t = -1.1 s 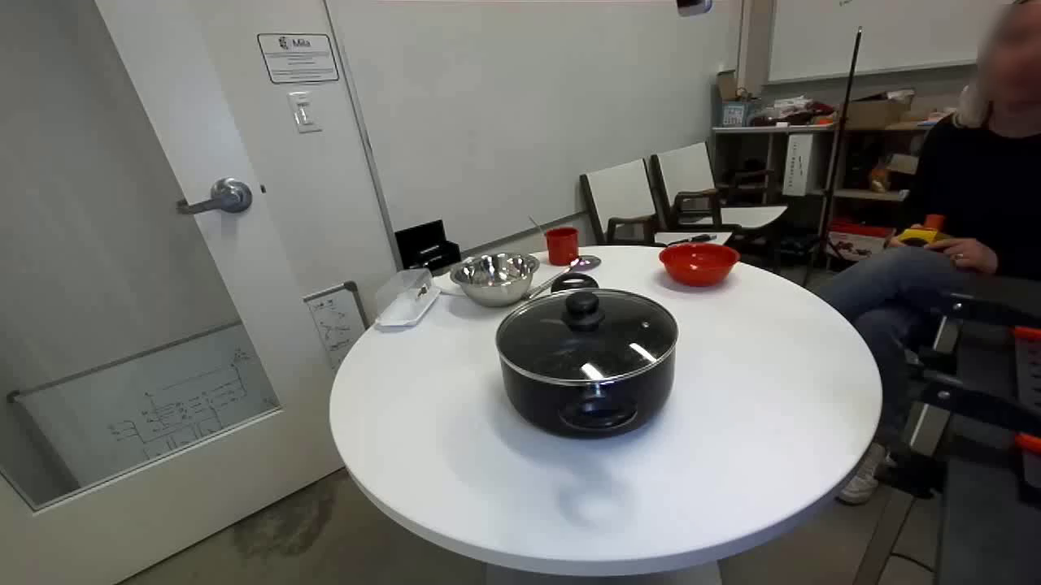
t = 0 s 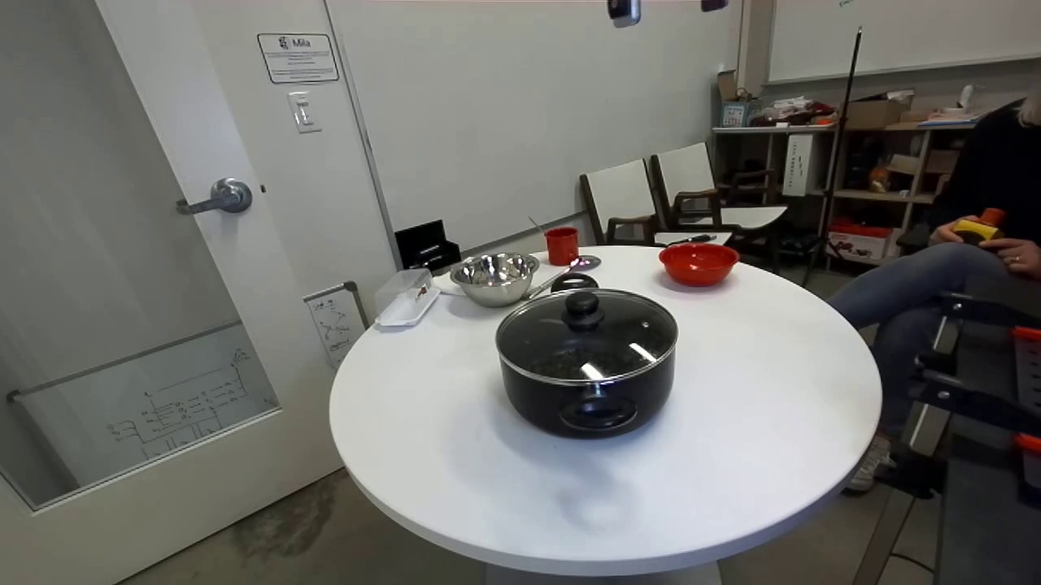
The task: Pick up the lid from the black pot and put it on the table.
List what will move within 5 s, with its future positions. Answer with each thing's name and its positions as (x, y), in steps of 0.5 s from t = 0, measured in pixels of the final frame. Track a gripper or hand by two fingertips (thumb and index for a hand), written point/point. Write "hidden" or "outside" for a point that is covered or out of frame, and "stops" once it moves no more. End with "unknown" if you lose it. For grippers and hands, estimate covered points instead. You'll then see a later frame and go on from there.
human hand on the left: (958, 224)/(961, 242) (941, 229)/(944, 245) (927, 226)/(932, 244) (917, 225)/(928, 244) (925, 222)/(934, 240) (943, 220)/(949, 237) (967, 222)/(971, 236) (990, 227)/(990, 237) outside outside outside
human hand on the right: (981, 244)/(997, 253) (965, 246)/(981, 256) (948, 239)/(965, 250) (934, 243)/(949, 253) (940, 240)/(957, 250) (960, 238)/(978, 247) (986, 238)/(1004, 248) (1014, 241)/(1029, 250) outside outside outside
gripper: (706, 11)/(625, 28) (610, 114)/(527, 133) (603, 171)/(523, 185) (584, 196)/(509, 198) (590, 241)/(519, 248) (586, 233)/(519, 237) (588, 234)/(520, 238) (611, 248)/(546, 244) (636, 267)/(567, 259) (623, 271)/(558, 260) (608, 273)/(546, 262)

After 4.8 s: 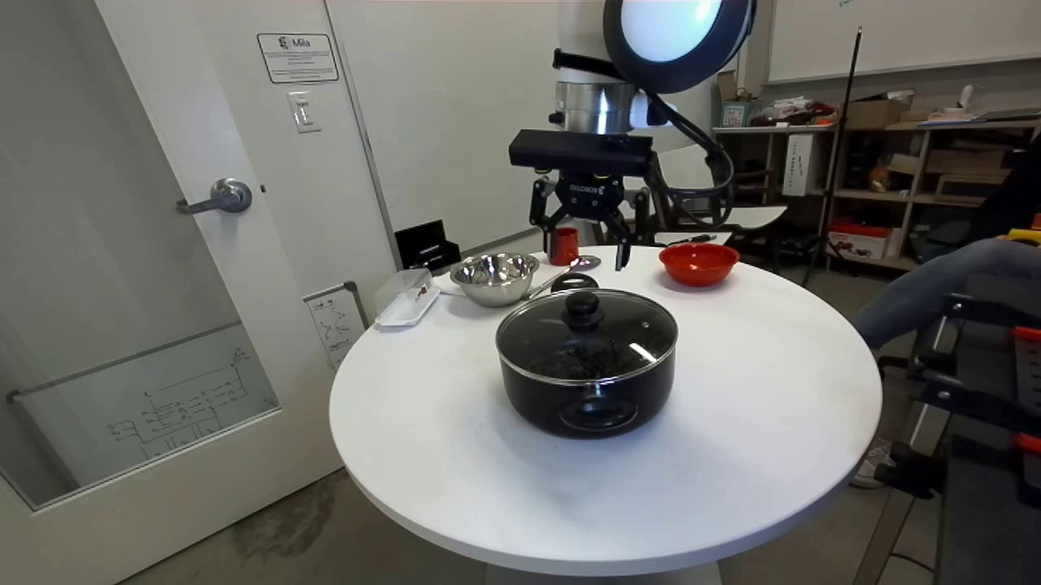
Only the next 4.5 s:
gripper: (615, 269)/(553, 257) (605, 287)/(545, 278) (606, 297)/(548, 289) (615, 302)/(556, 296) (624, 304)/(565, 300) (620, 308)/(562, 303) (616, 311)/(558, 305) (599, 312)/(564, 308) stops

